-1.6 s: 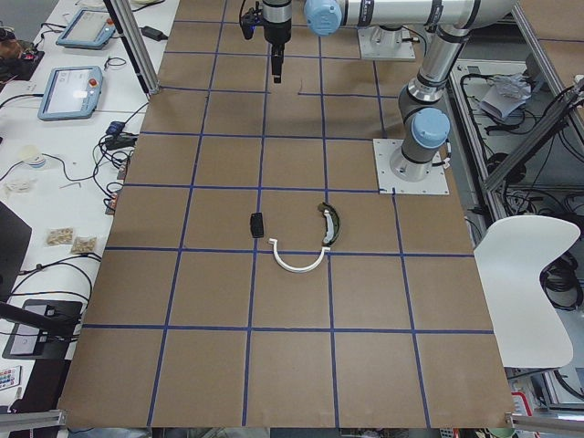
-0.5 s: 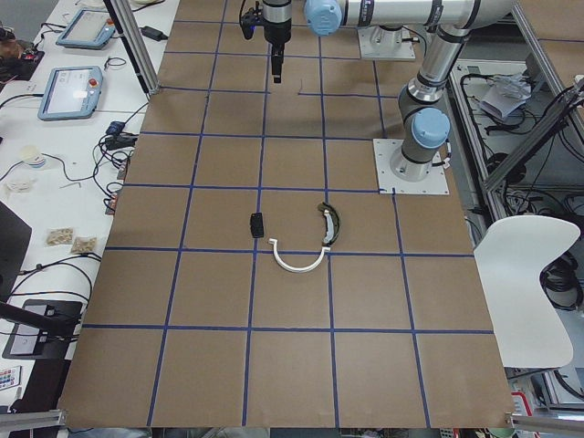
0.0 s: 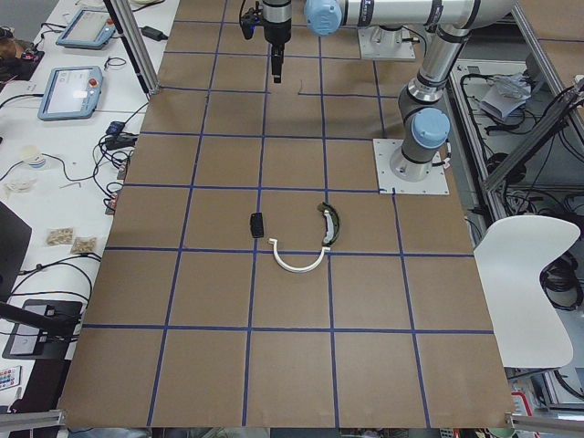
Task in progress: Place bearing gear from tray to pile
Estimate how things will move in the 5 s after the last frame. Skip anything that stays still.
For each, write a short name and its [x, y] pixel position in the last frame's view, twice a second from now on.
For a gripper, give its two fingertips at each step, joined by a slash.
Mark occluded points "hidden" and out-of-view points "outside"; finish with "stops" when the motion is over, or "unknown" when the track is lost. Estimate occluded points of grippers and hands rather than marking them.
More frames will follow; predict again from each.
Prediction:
robot's left gripper: [278, 84]/[280, 66] [278, 84]/[280, 66] [278, 84]/[280, 66] [278, 83]/[280, 66] [275, 84]/[277, 66] [274, 89]/[276, 71] [274, 98]/[275, 79] [271, 102]/[272, 84] [269, 95]/[269, 78] [278, 82]/[275, 67] [291, 77]/[285, 63]
robot's right gripper: outside outside outside outside [264, 47]/[265, 44] [263, 76]/[265, 72] [260, 75]/[262, 68] [259, 32]/[260, 20] outside outside outside

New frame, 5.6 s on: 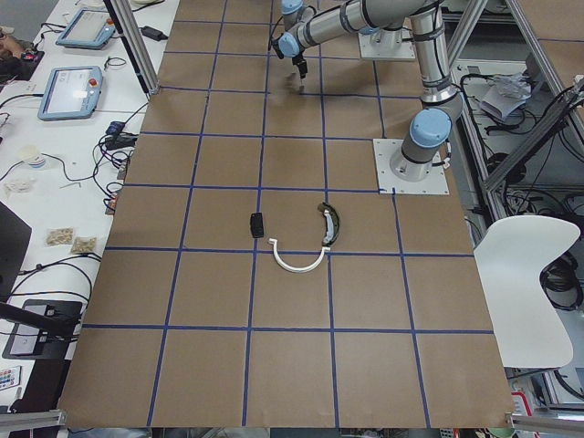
small black bearing gear: [303, 72] [303, 72] [304, 73] [302, 72] [299, 71] [283, 93] [266, 133] [274, 185] [279, 204] [283, 219] [286, 225]
robot's left gripper: [302, 79]/[295, 67] [306, 80]/[298, 68] [305, 80]/[301, 72] [305, 76]/[303, 73] [299, 76]/[298, 74] [276, 98]/[275, 96] [265, 141]/[265, 138] [274, 189]/[275, 186] [286, 215]/[286, 211] [286, 224]/[286, 221] [288, 228]/[288, 215]

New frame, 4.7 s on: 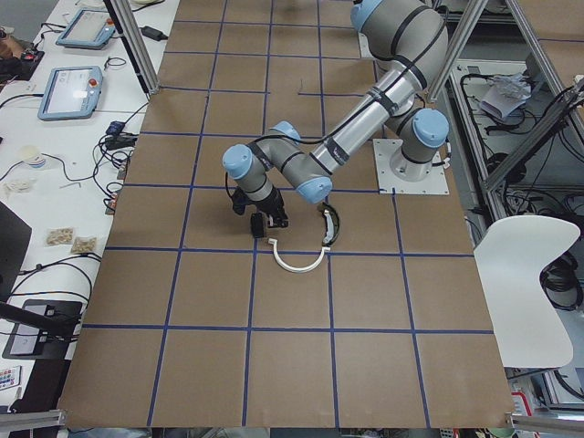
robot's left gripper: [286, 225]/[286, 221] [288, 228]/[289, 210] [281, 218]/[282, 195] [271, 197]/[273, 174] [269, 187]/[271, 165] [269, 185]/[272, 163] [270, 185]/[272, 163] [266, 173]/[268, 152] [262, 149]/[265, 129] [260, 139]/[264, 119] [260, 140]/[264, 120]
robot's right gripper: outside outside outside outside outside outside outside outside outside outside [275, 8]/[276, 5]

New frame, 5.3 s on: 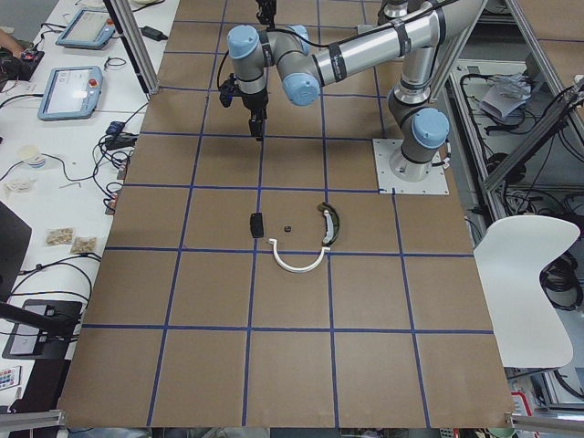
small black bearing gear: hidden hidden hidden hidden [266, 96] [266, 96] [266, 96] [266, 96] [264, 96] [259, 96] [255, 102]
robot's left gripper: [261, 141]/[265, 121] [263, 143]/[266, 123] [261, 139]/[264, 119] [257, 119]/[263, 100] [257, 99]/[265, 84] [257, 98]/[266, 84] [258, 103]/[266, 89] [259, 105]/[267, 93] [262, 103]/[265, 98] [260, 100]/[263, 96] [254, 103]/[257, 100]
robot's right gripper: [270, 48]/[273, 45] [267, 88]/[272, 86] [258, 68]/[268, 59] [267, 19]/[273, 6] outside outside outside stops

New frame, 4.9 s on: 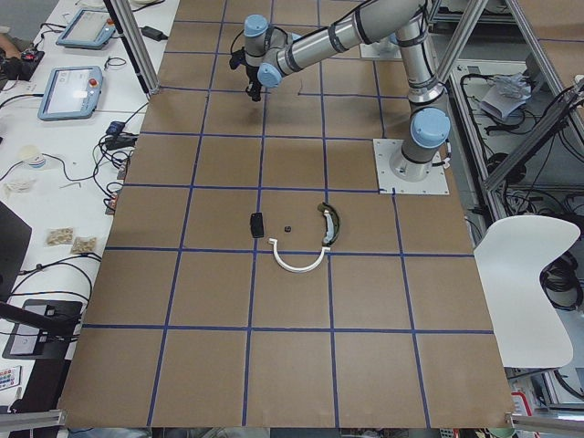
small black bearing gear: [255, 97] [255, 132] [255, 166] [266, 199] [277, 217] [277, 219] stops
robot's left gripper: [256, 100]/[259, 97] [245, 133]/[248, 129] [253, 175]/[254, 171] [274, 208]/[275, 203] [283, 221]/[284, 215] [284, 222]/[285, 216] [280, 228]/[284, 208] [281, 227]/[285, 205] [284, 224]/[287, 206] [280, 222]/[284, 200] [261, 184]/[264, 163]
robot's right gripper: outside [264, 0]/outside outside outside outside [262, 8]/outside outside outside outside outside outside

